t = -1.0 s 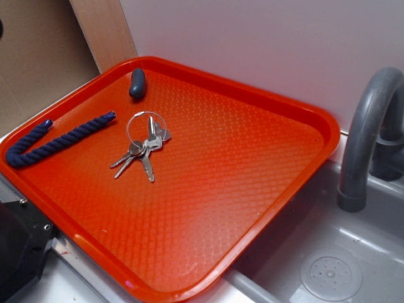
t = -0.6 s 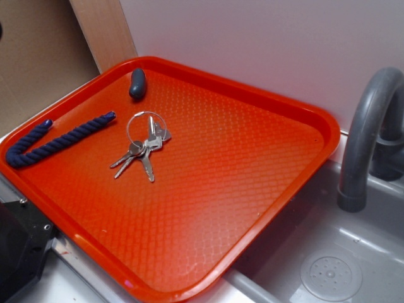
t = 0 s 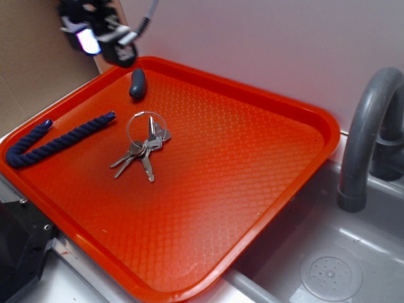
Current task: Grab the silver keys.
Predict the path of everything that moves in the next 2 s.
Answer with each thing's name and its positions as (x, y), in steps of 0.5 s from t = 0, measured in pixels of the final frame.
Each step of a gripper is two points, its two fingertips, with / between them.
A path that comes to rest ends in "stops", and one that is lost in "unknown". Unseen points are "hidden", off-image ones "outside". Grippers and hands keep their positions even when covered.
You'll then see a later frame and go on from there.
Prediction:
silver keys on ring: (144, 146) (144, 146) (144, 146) (140, 146) (148, 104)
robot's right gripper: (95, 55)/(122, 63) (119, 88)/(144, 98) (136, 129)/(159, 143) (148, 137)/(161, 145) (132, 91)/(138, 95)

